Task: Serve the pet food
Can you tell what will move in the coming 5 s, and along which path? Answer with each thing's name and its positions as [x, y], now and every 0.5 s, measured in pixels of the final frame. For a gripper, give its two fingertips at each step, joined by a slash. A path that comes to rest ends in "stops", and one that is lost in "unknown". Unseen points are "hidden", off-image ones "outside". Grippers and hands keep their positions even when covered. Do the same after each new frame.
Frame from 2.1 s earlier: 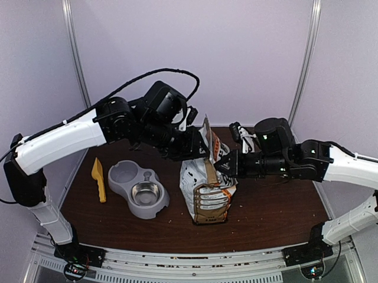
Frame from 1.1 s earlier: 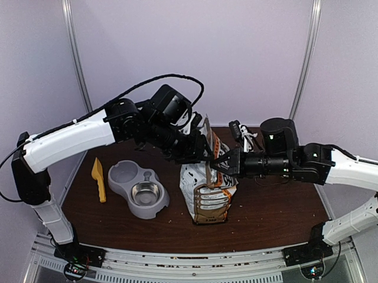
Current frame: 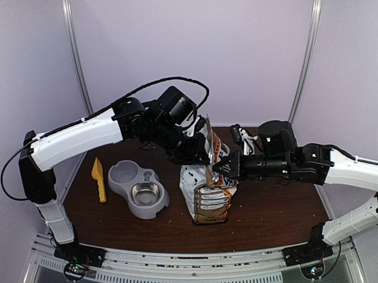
right gripper: [212, 169]/[213, 166] [215, 167]/[217, 164] [218, 165]/[220, 162] [216, 163]/[217, 161] [215, 165]/[216, 163] [213, 165]/[214, 162] [213, 165]/[214, 163] [213, 167]/[214, 164] [213, 168]/[214, 166] [212, 170]/[213, 168] [210, 172]/[211, 170]

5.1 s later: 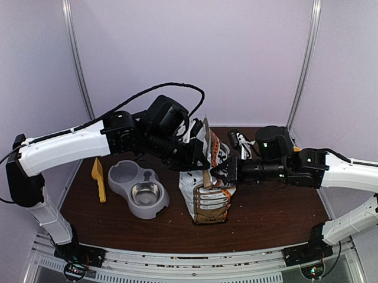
left gripper: [210, 167]/[209, 165] [209, 164]/[208, 161] [207, 159]/[207, 156] [212, 160]/[210, 157] [212, 163]/[210, 160] [213, 165]/[212, 162] [214, 164]/[213, 161] [214, 165]/[213, 163] [214, 167]/[213, 165] stops

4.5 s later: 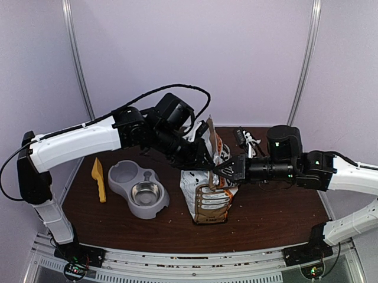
left gripper: [215, 167]/[214, 165] [216, 168]/[215, 166] [217, 169]/[216, 166] [216, 170]/[214, 167] [214, 171]/[213, 169] [214, 173]/[213, 170] [219, 164]/[218, 161] [219, 163]/[217, 158] [220, 162]/[216, 154] [219, 165]/[216, 156] [219, 168]/[216, 160]
right gripper: [213, 171]/[214, 169] [214, 172]/[215, 170] [216, 174]/[217, 172] [214, 176]/[216, 173] [213, 177]/[214, 174] [213, 179]/[214, 176] [214, 180]/[215, 177] [218, 173]/[219, 170] [223, 165]/[224, 162] [224, 164]/[225, 161] [222, 167]/[223, 164]

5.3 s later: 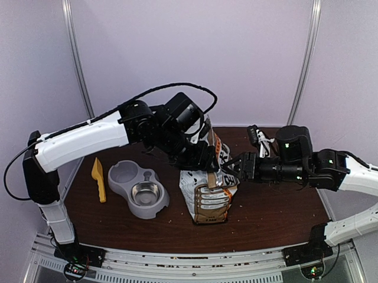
left gripper: [219, 170]/[216, 162] [213, 170]/[212, 165] [208, 171]/[208, 168] [207, 172]/[206, 169] [206, 173]/[206, 170] [204, 173]/[204, 170] [203, 167]/[202, 164] [205, 157]/[202, 149] [207, 136]/[204, 126] [211, 141]/[208, 133] [200, 142]/[198, 134]
right gripper: [221, 168]/[222, 165] [219, 168]/[221, 164] [218, 167]/[220, 163] [210, 164]/[212, 160] [205, 163]/[206, 160] [205, 164]/[207, 161] [217, 160]/[218, 158] [226, 156]/[227, 153] [231, 138]/[232, 134] [219, 142]/[221, 137] [223, 137]/[226, 133]

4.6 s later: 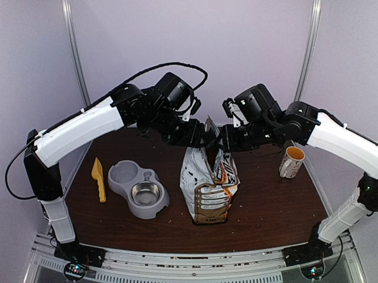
yellow plastic scoop: [99, 179] [99, 179] [99, 179] [99, 179] [99, 179] [99, 179] [98, 176] [105, 167] [139, 133] [188, 157] [197, 167]
left gripper: [213, 143]/[210, 135] [195, 141]/[194, 133] [178, 139]/[179, 131] [142, 157]/[144, 150] [110, 183]/[112, 174] [104, 186]/[98, 182] [102, 184]/[95, 182] [108, 177]/[103, 176] [139, 154]/[136, 151] [176, 184]/[173, 179] [182, 194]/[179, 189]
right gripper: [215, 143]/[217, 138] [226, 135]/[229, 131] [238, 127]/[240, 124] [249, 132]/[251, 128] [252, 143]/[253, 141] [252, 146]/[254, 144] [251, 146]/[253, 144] [250, 144]/[252, 141] [249, 137]/[251, 134] [243, 135]/[243, 130] [231, 141]/[231, 136]

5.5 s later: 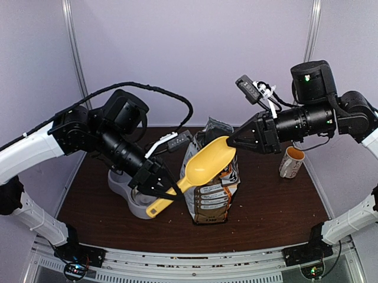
yellow plastic scoop: [198, 171] [199, 170] [202, 170] [204, 150] [207, 126] [205, 125] [206, 122] [206, 120] [207, 121] stops
left gripper: [184, 198]/[180, 193] [184, 197]/[180, 192] [185, 196]/[181, 190] [182, 170]/[179, 168] [180, 141]/[177, 143] [181, 137]/[178, 138] [179, 133]/[177, 132] [178, 129]/[176, 127] [179, 128]/[177, 125] [177, 128]/[176, 125] [175, 128]/[174, 125]
right gripper: [227, 143]/[227, 139] [226, 144]/[227, 141] [227, 147]/[228, 144] [233, 135]/[234, 132] [239, 120]/[240, 117] [238, 120]/[239, 117] [239, 119]/[240, 116] [239, 118]/[240, 116] [239, 119]/[241, 116] [240, 120]/[241, 117] [239, 122]/[240, 120]

